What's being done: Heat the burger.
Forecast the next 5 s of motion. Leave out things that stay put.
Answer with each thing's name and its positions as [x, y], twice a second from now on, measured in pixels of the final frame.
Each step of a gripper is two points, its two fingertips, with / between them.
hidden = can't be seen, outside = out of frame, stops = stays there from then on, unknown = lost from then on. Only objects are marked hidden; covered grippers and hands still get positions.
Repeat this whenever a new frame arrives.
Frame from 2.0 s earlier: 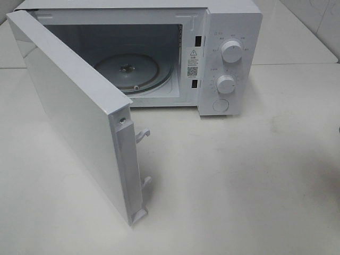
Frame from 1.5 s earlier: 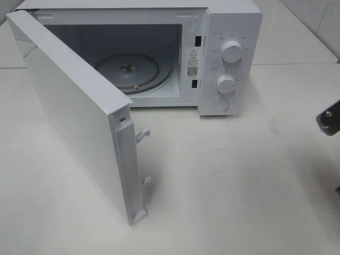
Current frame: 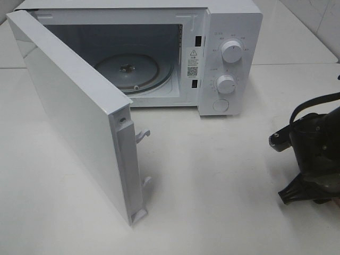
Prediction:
right gripper: [283, 198]/[321, 201] [280, 183]/[319, 189] [274, 165]/[308, 176] [291, 169]/[328, 188] outside outside outside outside outside outside outside

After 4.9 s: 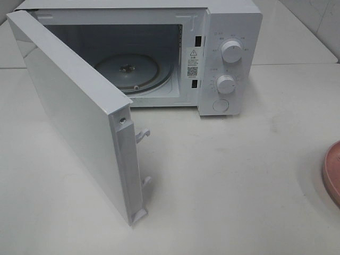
white microwave door: [80, 112] [80, 112] [80, 112] [80, 112] [80, 112] [80, 112] [80, 112] [80, 112] [80, 111] [81, 111] [98, 96]
left gripper: outside outside outside outside outside outside outside outside outside [52, 88]/[62, 119] [80, 83]/[96, 110]

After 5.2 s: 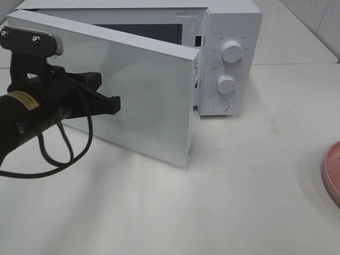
white microwave door: [109, 87] [113, 72] [113, 67] stops
left gripper: [99, 79]/[118, 104] [133, 56]/[162, 75] [153, 49]/[183, 66] [167, 52]/[196, 69] [189, 75]/[202, 97] [209, 108]/[207, 136] [158, 110]/[164, 145] [79, 104]/[84, 151] outside outside outside

